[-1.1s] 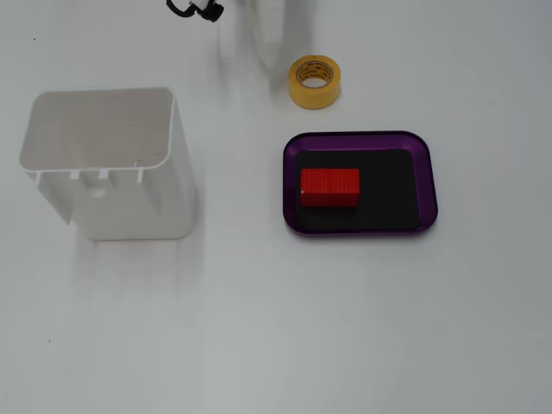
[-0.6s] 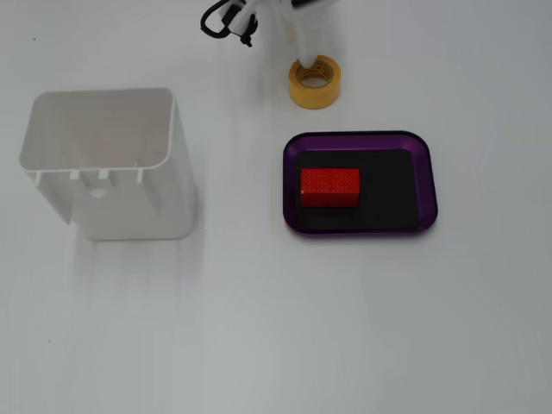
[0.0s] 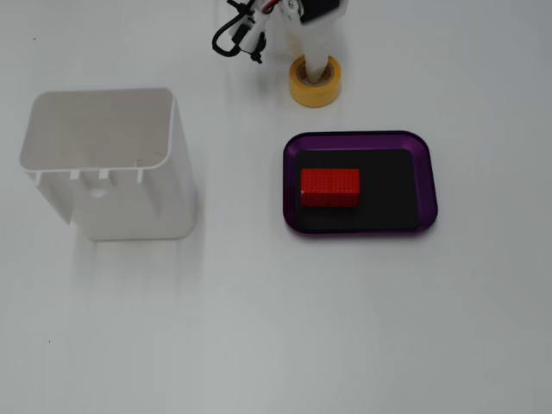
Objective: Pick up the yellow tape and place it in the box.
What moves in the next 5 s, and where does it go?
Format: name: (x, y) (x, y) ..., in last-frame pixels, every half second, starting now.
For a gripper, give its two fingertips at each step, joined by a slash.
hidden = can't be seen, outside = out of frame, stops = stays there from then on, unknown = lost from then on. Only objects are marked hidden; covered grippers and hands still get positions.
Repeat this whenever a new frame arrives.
yellow tape roll: (315, 81) (323, 69) (373, 106) (402, 135) (400, 153) (398, 170) (398, 177) stops
white robot gripper: (314, 84)/(298, 60) (318, 69)/(307, 54) (365, 105)/(353, 90) (400, 120)/(386, 105) (418, 104)/(398, 88) (435, 88)/(411, 71) (387, 76)/(369, 62) (295, 67)/(291, 59) (277, 66)/(275, 59) stops

